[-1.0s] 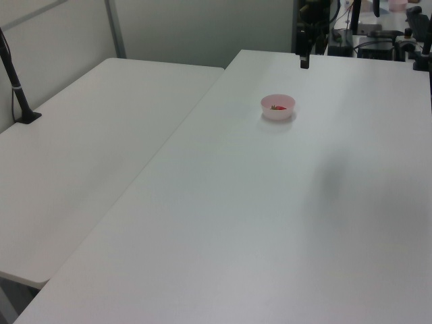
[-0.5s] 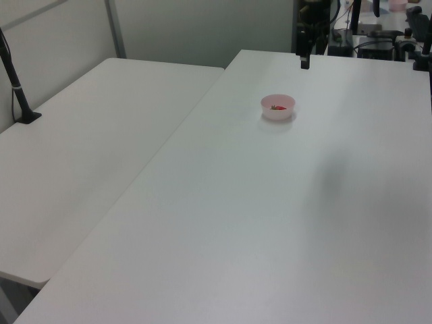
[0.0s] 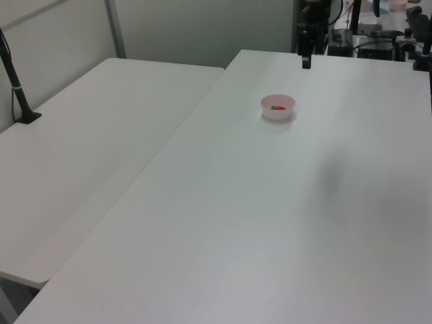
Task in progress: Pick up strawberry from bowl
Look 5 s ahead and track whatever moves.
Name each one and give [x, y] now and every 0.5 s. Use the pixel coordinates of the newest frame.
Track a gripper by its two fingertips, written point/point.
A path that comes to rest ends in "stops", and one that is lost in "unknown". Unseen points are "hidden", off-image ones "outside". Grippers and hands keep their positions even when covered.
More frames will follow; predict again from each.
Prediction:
red strawberry: [278, 110] [278, 110] [278, 110] [278, 110] [278, 110] [278, 110] [279, 111] [279, 111] [278, 104] [289, 85] [317, 76]
gripper: [318, 54]/[307, 68] [302, 62]/[290, 76] [290, 77]/[279, 90] [287, 86]/[281, 98] [283, 93]/[277, 105] [282, 99]/[277, 110] [283, 106]/[278, 116] [282, 109]/[278, 116] [278, 101]/[275, 107] [286, 83]/[283, 90] [318, 74]/[318, 80]

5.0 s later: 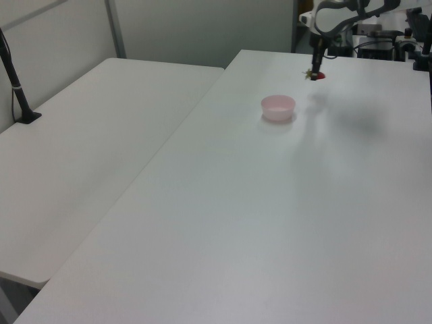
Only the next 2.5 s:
red strawberry: [316, 76] [324, 84] [325, 88] stops
gripper: [315, 74]/[314, 80] [324, 81]/[323, 88] [319, 74]/[318, 88] [296, 63]/[290, 76] [300, 63]/[286, 77] [314, 57]/[300, 71]

